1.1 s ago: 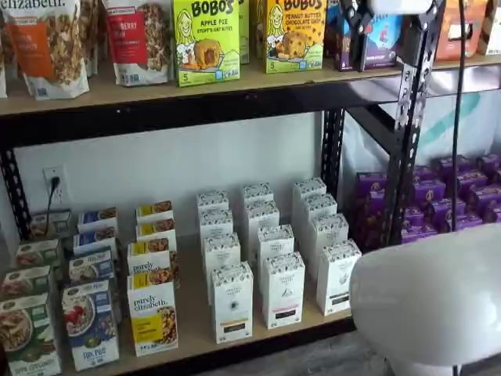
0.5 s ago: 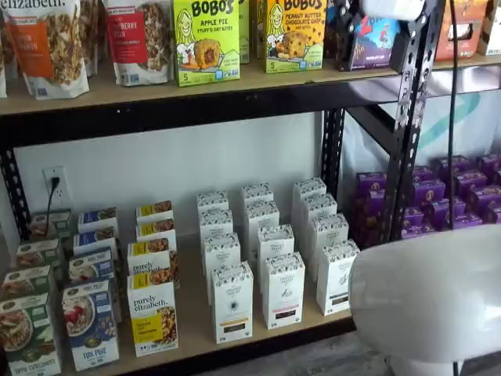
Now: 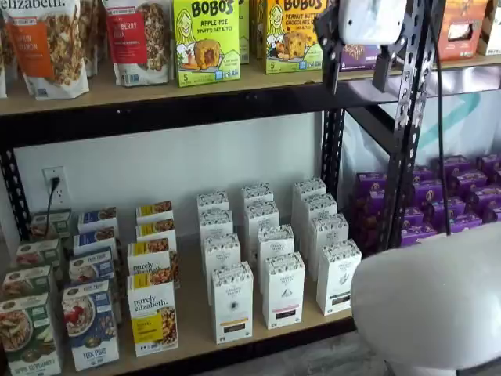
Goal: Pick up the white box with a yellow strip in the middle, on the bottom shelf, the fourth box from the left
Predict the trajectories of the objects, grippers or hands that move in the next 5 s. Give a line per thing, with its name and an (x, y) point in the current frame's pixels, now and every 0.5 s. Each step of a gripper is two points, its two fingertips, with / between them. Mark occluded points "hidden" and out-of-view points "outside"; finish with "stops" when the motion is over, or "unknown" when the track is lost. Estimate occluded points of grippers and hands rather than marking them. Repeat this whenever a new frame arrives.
gripper: (331, 87)/(377, 85) (311, 115)/(355, 109) (295, 138)/(337, 132) (281, 152)/(322, 149) (267, 173)/(306, 166) (256, 193)/(293, 185) (250, 213)/(286, 206) (244, 231)/(278, 224) (239, 246)/(272, 238) (235, 260)/(266, 253) (230, 268)/(261, 260)

